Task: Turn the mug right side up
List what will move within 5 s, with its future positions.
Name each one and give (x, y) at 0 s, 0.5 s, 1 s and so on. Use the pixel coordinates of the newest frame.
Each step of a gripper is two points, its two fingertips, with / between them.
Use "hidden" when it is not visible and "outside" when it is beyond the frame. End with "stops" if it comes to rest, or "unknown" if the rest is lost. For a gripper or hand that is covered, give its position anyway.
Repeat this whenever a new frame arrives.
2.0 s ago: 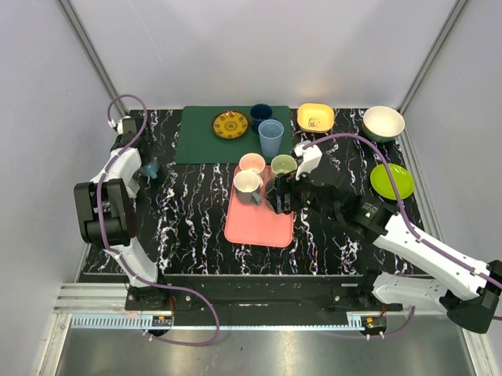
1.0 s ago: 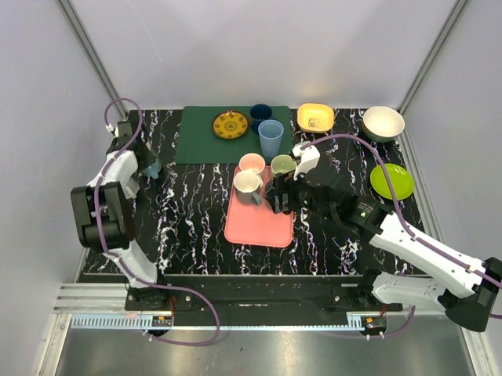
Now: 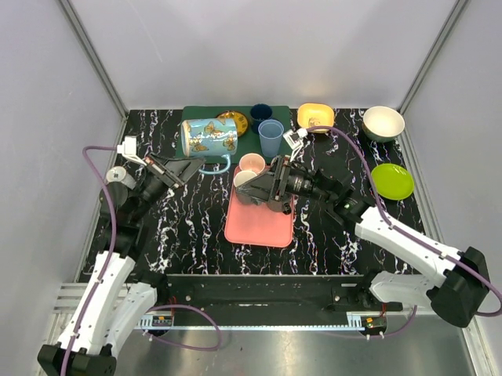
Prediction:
blue butterfly mug: (209, 140) (220, 150) (217, 148) (227, 155) (252, 182) (256, 217) (247, 218) stops
left gripper: (206, 160)/(198, 167) (216, 169)/(209, 176) (217, 169)/(210, 176) (213, 170)/(205, 182) (201, 177)/(190, 197) (192, 187)/(182, 210) (190, 191)/(181, 216) (188, 196)/(183, 218) (175, 193)/(169, 212) (148, 185)/(139, 195) (139, 182)/(130, 193)
right gripper: (236, 188)/(253, 201) (224, 176)/(235, 183) (220, 172)/(228, 177) (233, 176)/(239, 180) (263, 196)/(268, 203) (266, 226)/(271, 234) (255, 228)/(261, 234) (249, 226)/(255, 233) (247, 221)/(261, 235) (253, 201)/(273, 224) (258, 203)/(277, 225)

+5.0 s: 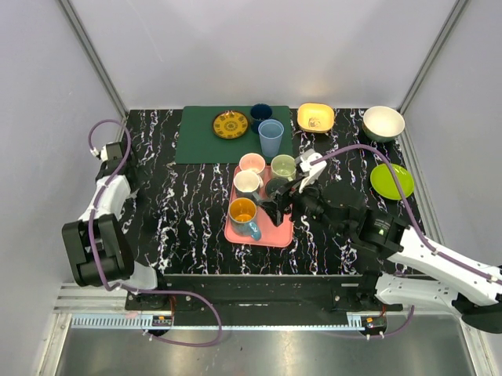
white footed mug: (123, 182) (123, 182) (123, 182) (123, 182) (137, 165) (172, 155) (195, 151) (200, 151) (199, 150) (213, 154) (243, 165)
left gripper: (138, 182)/(129, 193) (138, 183)/(126, 194) (136, 187)/(127, 195) (134, 190)/(128, 195) (147, 177)/(141, 183) (178, 167)/(172, 175) (198, 166)/(192, 174) (203, 168)/(197, 176) (204, 169)/(198, 176) (203, 171)/(194, 184) (199, 175)/(187, 196)
right gripper: (259, 203)/(277, 226) (264, 203)/(282, 226) (263, 203)/(281, 226) (262, 203)/(280, 226) (257, 203)/(275, 226) (243, 203)/(264, 219) (224, 195)/(245, 203) (211, 184)/(226, 190) (203, 176)/(211, 179) (220, 178)/(226, 183) (250, 186)/(256, 191)

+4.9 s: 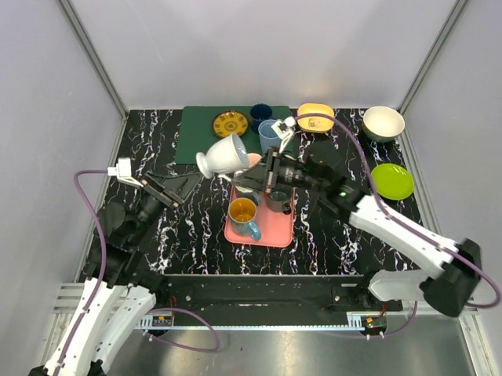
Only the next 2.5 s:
white footed mug: (224, 157) (275, 188) (285, 222) (279, 220) stops
left gripper: (202, 173)/(191, 190) (193, 181)/(182, 206) (194, 189)/(184, 211) (195, 196)/(185, 217) (195, 198)/(188, 218) (195, 200)/(190, 216)
right gripper: (231, 179)/(238, 185) (282, 204)/(288, 210) (291, 231)/(296, 237) (284, 231)/(291, 237) (277, 236)/(287, 241) (289, 195)/(293, 219)

